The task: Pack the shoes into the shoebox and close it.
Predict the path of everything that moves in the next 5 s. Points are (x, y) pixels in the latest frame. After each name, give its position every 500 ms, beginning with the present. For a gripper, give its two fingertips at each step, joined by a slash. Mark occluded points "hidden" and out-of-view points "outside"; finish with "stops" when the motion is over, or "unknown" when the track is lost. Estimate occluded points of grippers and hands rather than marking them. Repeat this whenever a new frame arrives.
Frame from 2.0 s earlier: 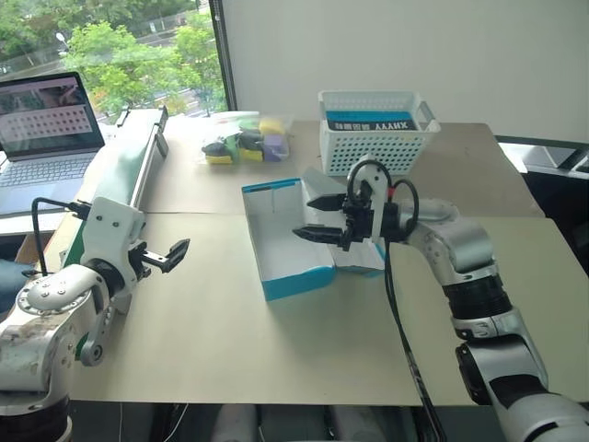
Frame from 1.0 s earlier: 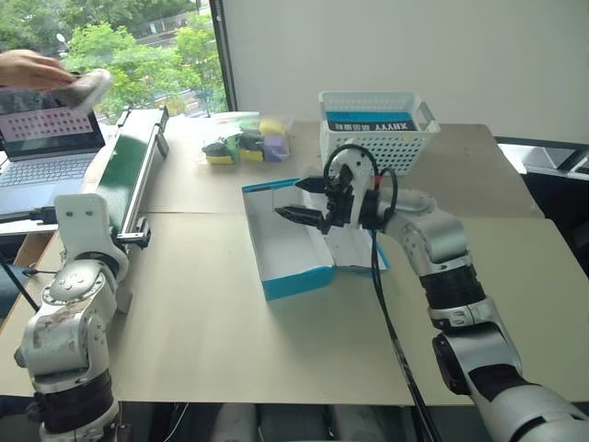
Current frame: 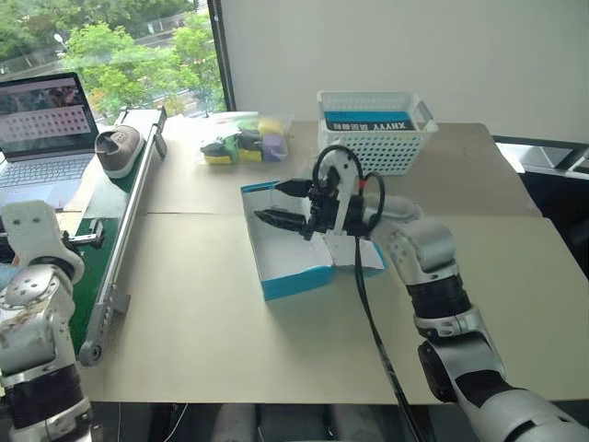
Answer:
grey shoe with white sole: (120, 151) (109, 180) (94, 209) (94, 199) (158, 144) (245, 126) (294, 117) (303, 128) (308, 135) (304, 136) (301, 160)
left gripper: (98, 220)/(49, 217) (96, 227)/(50, 224) (103, 230)/(59, 224) (114, 196)/(84, 189) (173, 139)/(150, 138) (259, 120)/(236, 119) (311, 110)/(288, 109) (320, 121)/(297, 119) (325, 128)/(302, 125) (324, 142)/(298, 133) (314, 132)/(279, 119)
right gripper: (253, 213)/(274, 186) (249, 226)/(267, 197) (253, 235)/(271, 206) (254, 221)/(274, 196) (275, 154)/(291, 149) (304, 101)/(310, 121) (318, 102)/(321, 141) (316, 103)/(323, 143) (312, 104)/(322, 144) (312, 125)/(315, 138) (306, 149)/(310, 155)

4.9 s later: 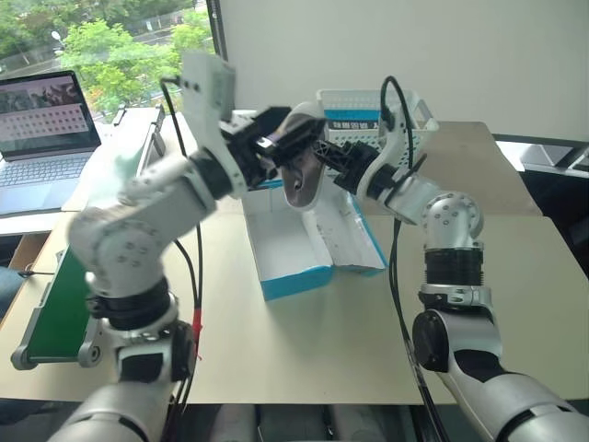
grey shoe with white sole: (304, 157) (289, 175) (284, 203) (303, 230) (310, 234) stops
grey shoe with white sole: hidden hidden hidden hidden hidden hidden (86, 81) (91, 106) (98, 138) (102, 169) (87, 204)
left gripper: (326, 121)/(290, 109) (268, 178)/(237, 162) (233, 212)/(205, 194) (237, 209)/(210, 190) (240, 206)/(213, 187) (200, 202)/(169, 191) (131, 219)/(87, 215) (112, 227)/(65, 226) (106, 233)/(60, 232) (92, 238)/(45, 237) (83, 215)/(40, 217)
right gripper: (310, 146)/(313, 153) (292, 164)/(298, 164) (284, 193)/(291, 188) (298, 224)/(302, 214) (288, 208)/(291, 188) (260, 189)/(281, 165) (251, 215)/(269, 185) (255, 220)/(271, 194) (261, 217)/(277, 198) (265, 215)/(282, 201) (265, 220)/(281, 205)

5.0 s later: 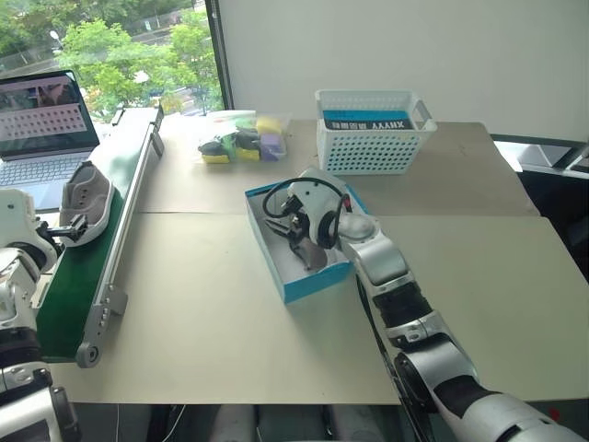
grey shoe with white sole: (87, 204) (122, 189) (157, 174) (231, 161) (267, 158) (283, 139) (291, 130) (292, 145) (286, 184) (281, 218) (281, 249)
blue shoebox with hinged lid: (317, 235) (317, 235) (317, 235) (317, 235) (317, 235) (317, 235) (317, 235) (317, 235) (314, 235) (310, 236) (301, 240)
left gripper: (83, 215)/(40, 217) (116, 192)/(85, 191) (149, 169)/(131, 165) (221, 156)/(210, 152) (259, 155)/(248, 150) (274, 141)/(264, 137) (280, 133)/(270, 130) (278, 168)/(256, 164) (274, 207)/(256, 194) (270, 238)/(254, 218) (264, 236)/(249, 215)
right gripper: (265, 220)/(281, 205) (265, 204)/(285, 195) (265, 187)/(289, 185) (283, 140)/(298, 146) (293, 117)/(302, 129) (281, 130)/(295, 137) (288, 133)/(298, 138) (296, 141)/(305, 143) (290, 176)/(301, 174) (284, 208)/(295, 202) (284, 239)/(294, 231)

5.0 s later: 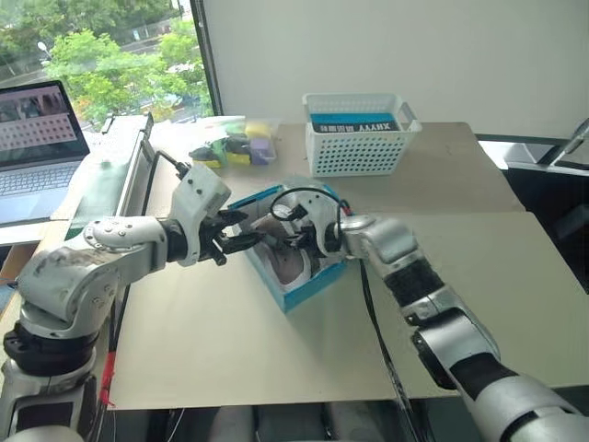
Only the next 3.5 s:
grey shoe with white sole: (281, 251) (278, 248) (284, 243) (282, 243) (279, 243) (281, 241) (271, 244) hidden
blue shoebox with hinged lid: (301, 240) (300, 236) (309, 232) (308, 231) (308, 230) (313, 216) (290, 220) (279, 235)
left gripper: (264, 236)/(248, 215) (268, 238)/(253, 216) (269, 242)/(257, 217) (273, 238)/(263, 214) (268, 237)/(259, 213) (268, 236)/(259, 212) (268, 234)/(258, 210) (264, 231)/(250, 208)
right gripper: (284, 241)/(294, 233) (287, 246)/(295, 225) (357, 242)/(366, 235) (353, 261)/(360, 259) (353, 253)/(358, 252) (361, 216)/(368, 213) (339, 193)/(346, 191) (283, 227)/(290, 224)

